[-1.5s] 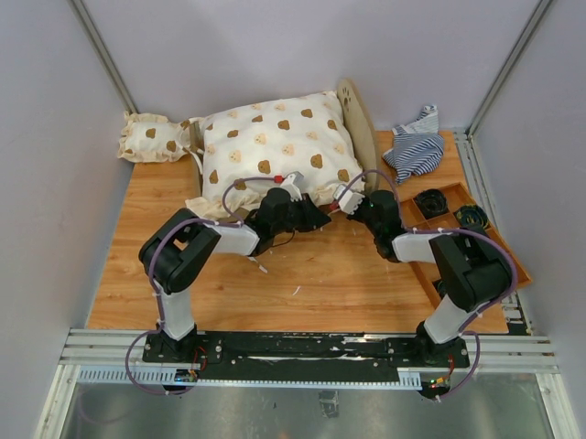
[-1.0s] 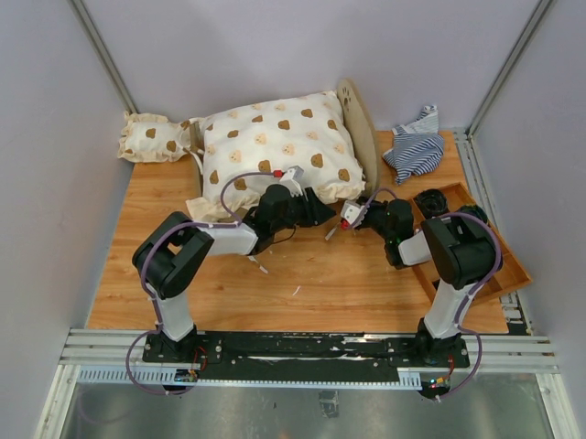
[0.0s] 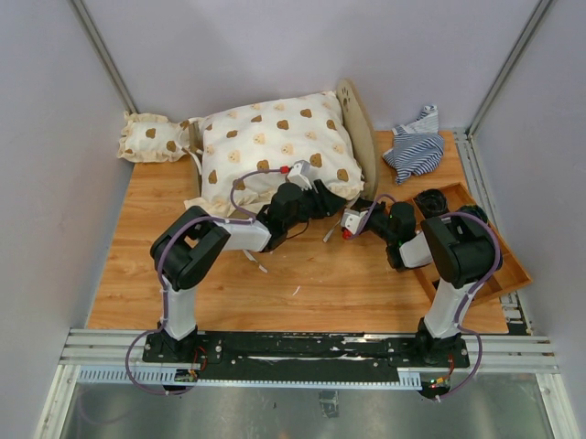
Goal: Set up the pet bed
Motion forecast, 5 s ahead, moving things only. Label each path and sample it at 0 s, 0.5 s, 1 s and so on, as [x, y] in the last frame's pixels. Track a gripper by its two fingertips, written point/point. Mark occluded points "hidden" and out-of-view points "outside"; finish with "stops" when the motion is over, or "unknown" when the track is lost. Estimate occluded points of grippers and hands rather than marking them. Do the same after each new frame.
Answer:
robot's left gripper: [336, 201]/[345, 200] [339, 204]/[346, 203] [342, 205]/[342, 205] [341, 197]/[341, 197] [347, 196]/[347, 196] [343, 193]/[344, 193] [340, 190]/[340, 190] [343, 185]/[343, 185] [309, 209]/[309, 209] [286, 215]/[286, 215] [277, 224]/[288, 223]
robot's right gripper: [353, 198]/[353, 198] [353, 198]/[353, 198] [350, 207]/[355, 198] [352, 196]/[362, 188] [351, 217]/[361, 220] [342, 212]/[350, 215] [351, 217]/[352, 217] [374, 207]/[374, 207] [386, 195]/[386, 195] [386, 196]/[386, 197] [378, 196]/[383, 197]

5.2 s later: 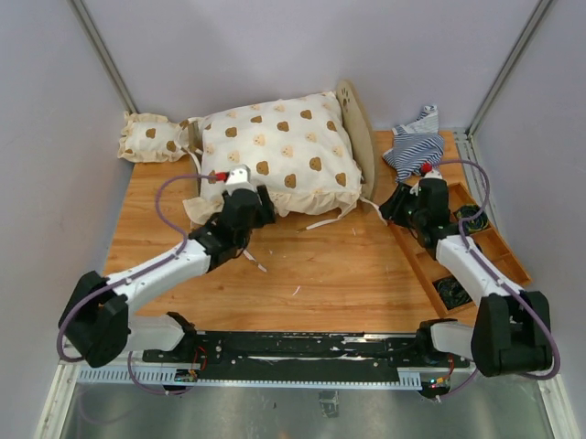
wooden pet bed frame: [284, 157] [284, 157] [284, 157] [284, 157] [284, 157] [284, 157] [284, 157] [282, 160] [271, 170] [250, 182] [257, 178]
large bear-print cushion: [275, 157] [275, 157] [275, 157] [276, 156] [275, 157] [274, 159] [273, 160] [273, 164] [265, 175] [241, 188] [250, 181]
robot's left gripper: [252, 206]/[272, 203] [182, 179]/[201, 170] [185, 201]/[205, 188] [197, 212]/[202, 208] [196, 211]/[201, 208] [196, 212]/[201, 208] [177, 206]/[197, 192] [178, 183]/[197, 174] [192, 214]/[194, 213] [179, 241]/[182, 237] [203, 240]/[212, 224]
robot's right gripper: [382, 207]/[393, 211] [338, 213]/[350, 215] [264, 211]/[274, 198] [252, 206]/[252, 205] [270, 213]/[270, 213] [288, 213]/[288, 212] [299, 222]/[306, 206] [318, 212]/[332, 203] [345, 210]/[362, 211] [341, 213]/[347, 213] [345, 177]/[357, 176]

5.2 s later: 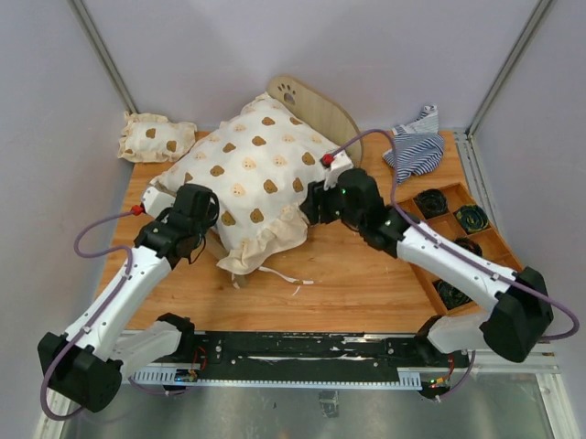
wooden pet bed frame: [262, 177] [265, 175] [266, 176] [272, 178] [285, 174] [288, 174] [289, 175] [289, 175] [290, 176] [293, 187] [289, 191]
large bear-print cushion: [255, 179] [260, 176] [259, 177] [264, 180] [283, 172] [286, 173] [287, 174] [287, 175] [287, 177] [293, 187] [289, 191]
robot's left gripper: [194, 230]/[208, 206] [167, 226]/[182, 205] [189, 225]/[190, 223] [204, 231]/[205, 230] [232, 232]/[233, 231] [239, 232]/[239, 232] [232, 238]/[237, 227] [181, 199]/[207, 184] [175, 170]/[194, 161] [188, 218]/[201, 207] [208, 242]/[218, 233]
robot's right gripper: [304, 204]/[318, 199] [224, 262]/[241, 248] [261, 260]/[261, 260] [270, 269]/[284, 255] [275, 260]/[291, 249] [298, 257]/[299, 256] [322, 266]/[324, 264] [317, 267]/[337, 257] [337, 233]/[353, 232] [350, 226]/[362, 226] [351, 221]/[364, 220]

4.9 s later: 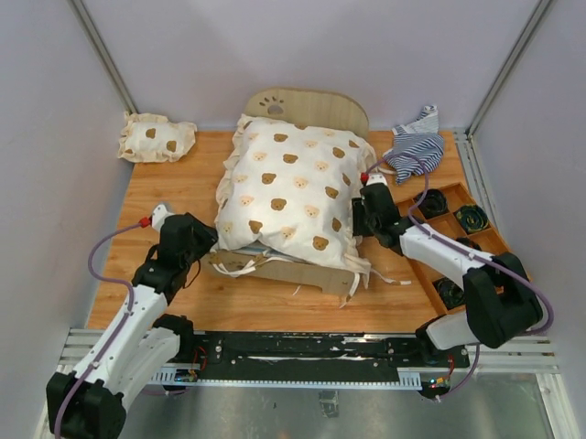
wooden pet bed frame: [292, 192] [263, 182] [264, 179] [276, 177] [282, 177] stops
large bear-print cushion: [292, 192] [261, 179] [263, 176] [277, 174] [284, 172] [285, 171] [285, 165] stops
robot's left gripper: [207, 240]/[217, 230] [216, 253]/[226, 245] [245, 255]/[254, 248] [295, 248]/[308, 244] [275, 224]/[298, 227] [288, 220]/[308, 226] [290, 184]/[290, 184] [287, 177]/[287, 177] stops
robot's right gripper: [353, 225]/[365, 224] [331, 185]/[343, 180] [354, 147]/[372, 145] [377, 203]/[394, 203] [356, 226]/[370, 218] [348, 233]/[361, 225] [342, 241]/[354, 229] [324, 220]/[335, 206] [318, 217]/[318, 217] [313, 216]/[313, 216] [317, 222]/[318, 222]

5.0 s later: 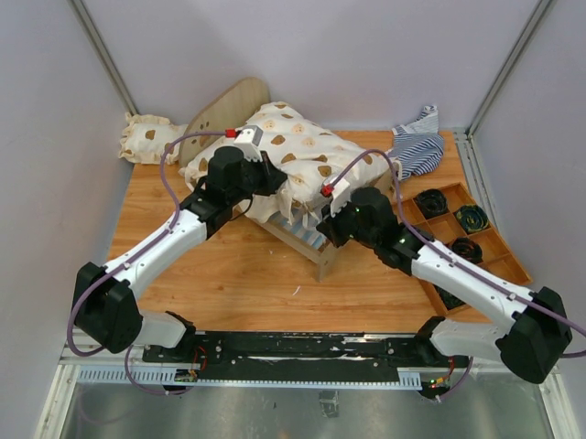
wooden pet bed frame: [282, 177] [283, 177] [284, 177] [284, 177] [285, 177] [285, 177] [286, 177] [274, 194] [257, 219] [251, 203] [252, 177]
large bear-print cushion: [286, 162] [286, 162] [285, 162] [285, 164] [285, 165] [285, 167] [285, 168] [278, 184] [260, 211] [254, 199] [259, 174]
robot's left gripper: [285, 174]/[285, 174] [287, 175]/[288, 175] [289, 176]/[289, 176] [288, 180]/[288, 180] [288, 184]/[288, 184] [286, 195]/[287, 195] [290, 193]/[290, 193] [285, 201]/[285, 201] [281, 208]/[281, 208] [293, 197]/[293, 197] [292, 191]/[292, 191]
robot's right gripper: [318, 227]/[318, 226] [310, 234]/[321, 225] [296, 236]/[311, 225] [276, 251]/[284, 240] [277, 259]/[287, 251] [328, 243]/[347, 243] [362, 211]/[378, 218] [354, 215]/[359, 217] [353, 229]/[356, 229] [347, 210]/[351, 211] [344, 178]/[347, 178]

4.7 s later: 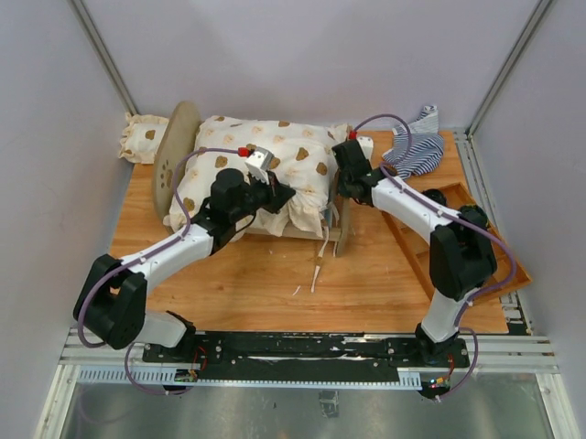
robot's left gripper: [294, 190]/[294, 190] [295, 185]/[295, 185] [297, 186]/[297, 186] [298, 187]/[298, 187] [300, 189]/[300, 189] [283, 191]/[295, 192] [294, 252]/[305, 257] [313, 260]/[324, 266] [319, 255]/[319, 255] [309, 242]/[309, 242] [308, 242]/[308, 242]
robot's right gripper: [344, 188]/[347, 189] [337, 164]/[353, 164] [348, 220]/[356, 222] [337, 238]/[344, 241] [334, 237]/[336, 237] [341, 250]/[341, 250] [324, 250]/[325, 250] [320, 247]/[320, 247] [324, 244]/[337, 243] [325, 266]/[322, 252] [327, 259]/[318, 252]

